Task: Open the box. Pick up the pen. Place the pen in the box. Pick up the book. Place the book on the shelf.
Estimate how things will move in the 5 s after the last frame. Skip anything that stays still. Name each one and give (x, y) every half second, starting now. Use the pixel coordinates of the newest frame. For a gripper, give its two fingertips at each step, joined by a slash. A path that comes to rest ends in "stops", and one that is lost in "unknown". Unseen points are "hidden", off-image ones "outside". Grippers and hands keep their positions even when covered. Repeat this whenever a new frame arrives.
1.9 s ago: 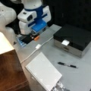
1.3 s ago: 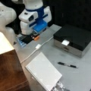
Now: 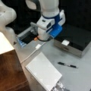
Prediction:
gripper: (49, 40)/(57, 32) (56, 43)/(64, 35) (60, 46)/(66, 36) (62, 47)/(68, 37) (63, 46)/(69, 36) (64, 47)/(68, 36) (65, 47)/(69, 36) (66, 47)/(70, 36) (67, 47)/(70, 36) (67, 47)/(70, 37) (65, 47)/(69, 36)

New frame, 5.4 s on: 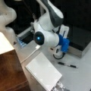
black and grey box with hinged lid: (74, 40) (74, 40) (74, 40) (74, 40) (74, 39) (74, 38) (74, 36) (75, 35) (75, 34) (75, 33) (76, 32)
gripper: (65, 44)/(67, 38) (66, 42)/(66, 40) (66, 41)/(66, 40) (66, 37)/(66, 36) (68, 32)/(68, 31) (71, 22)/(71, 21) (73, 16)/(73, 15) (76, 12)/(77, 10) (78, 10)/(79, 8) (84, 12)/(86, 6) (86, 14)/(89, 2)

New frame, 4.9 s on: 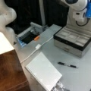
gripper: (86, 14)/(89, 3) (85, 14)/(89, 2) (83, 14)/(87, 2) (77, 18)/(81, 6) (71, 22)/(75, 13) (67, 32)/(71, 25) (66, 41)/(68, 33) (68, 47)/(67, 39) (67, 55)/(63, 45) (66, 59)/(62, 49) (68, 63)/(64, 53)

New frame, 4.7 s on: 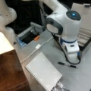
black pen: (68, 65) (68, 65) (68, 65) (68, 65) (68, 65) (68, 65) (68, 66) (67, 66) (66, 63) (64, 58) (62, 51)
gripper: (67, 60)/(63, 51) (69, 64)/(64, 55) (69, 67)/(66, 58) (69, 69)/(65, 59) (70, 71)/(66, 61) (70, 71)/(66, 62) (69, 68)/(68, 65) (68, 67)/(68, 66) (67, 65)/(67, 64) (66, 59)/(65, 58) (63, 52)/(63, 51)

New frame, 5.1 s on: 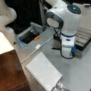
black pen: (62, 49) (65, 40) (68, 30) (72, 30) (73, 31) (73, 32) (72, 33) (71, 34) (71, 35) stops
gripper: (63, 51)/(63, 50) (65, 40)/(65, 39) (68, 33)/(69, 32) (73, 31)/(73, 30) (74, 31)/(75, 30) (74, 32)/(75, 31) (74, 33)/(74, 32) (72, 35)/(73, 34) (71, 36)/(75, 32) (69, 35)/(75, 29) (66, 33)/(72, 27)

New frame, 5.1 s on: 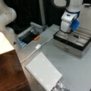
gripper: (66, 33)/(71, 27) (63, 34)/(67, 29) (60, 38)/(62, 32) (57, 44)/(58, 40) (57, 48)/(56, 46) (55, 53)/(53, 51) (51, 55)/(50, 54) (48, 56)/(47, 55) (47, 57)/(44, 57) (46, 58)/(43, 59) (44, 59)/(41, 60)

